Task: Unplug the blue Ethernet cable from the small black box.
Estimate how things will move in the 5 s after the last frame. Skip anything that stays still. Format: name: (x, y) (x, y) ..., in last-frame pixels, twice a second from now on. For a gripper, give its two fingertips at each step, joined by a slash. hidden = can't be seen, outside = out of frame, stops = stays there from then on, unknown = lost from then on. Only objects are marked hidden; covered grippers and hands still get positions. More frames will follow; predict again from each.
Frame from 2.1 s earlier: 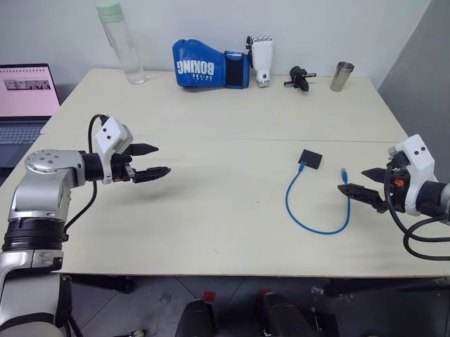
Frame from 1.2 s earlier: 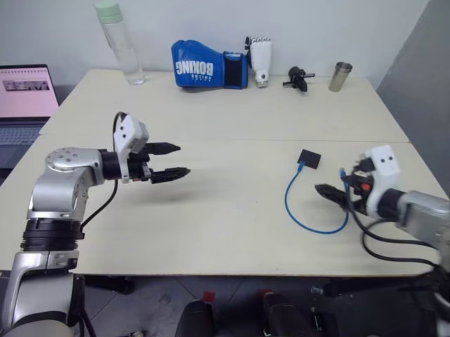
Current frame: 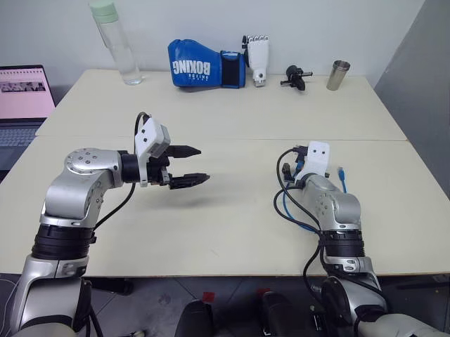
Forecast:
small black box: (307, 157) (303, 153) (293, 139) (275, 129) (252, 126) (243, 126) (244, 127) (244, 130) stops
blue Ethernet cable: (316, 201) (316, 200) (325, 194) (335, 176) (323, 167) stops
left gripper: (202, 152)/(210, 177) (202, 149)/(210, 174) (202, 143)/(211, 166) (211, 121)/(223, 138) (231, 119)/(242, 138) (242, 122)/(249, 135) (245, 125)/(251, 129) stops
right gripper: (310, 167)/(286, 166) (301, 161)/(295, 162) (298, 149)/(294, 151) (289, 134)/(288, 139) (268, 128)/(269, 135) (260, 126)/(261, 133) (261, 122)/(261, 135) (266, 116)/(264, 137) (273, 118)/(268, 135) (261, 126)/(257, 144) (262, 133)/(259, 143)

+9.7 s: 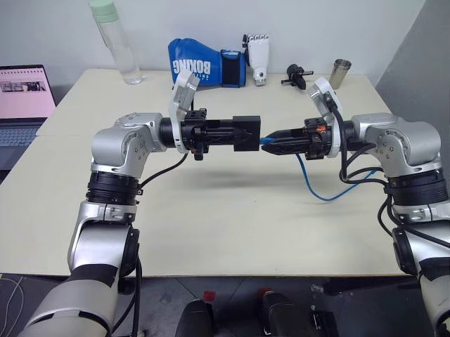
small black box: (247, 133) (247, 133) (247, 133) (247, 133) (247, 133) (243, 136) (236, 135) (233, 135) (220, 129) (196, 120) (182, 136)
blue Ethernet cable: (319, 171) (319, 171) (319, 171) (319, 171) (319, 171) (329, 172) (330, 187) (330, 190) stops
left gripper: (247, 130)/(252, 134) (248, 130)/(253, 134) (248, 130)/(253, 134) (248, 130)/(253, 134) (248, 130)/(253, 134) (243, 132)/(248, 137) (237, 131)/(242, 136) (234, 132)/(239, 136) (221, 126)/(226, 130) (197, 117)/(204, 121) (177, 135)/(194, 138)
right gripper: (265, 137)/(261, 147) (265, 137)/(262, 146) (265, 137)/(262, 146) (265, 137)/(261, 146) (265, 138)/(260, 146) (285, 137)/(280, 144) (295, 152)/(291, 157) (301, 156)/(287, 165) (294, 141)/(278, 160) (277, 130)/(263, 157) (274, 143)/(258, 169)

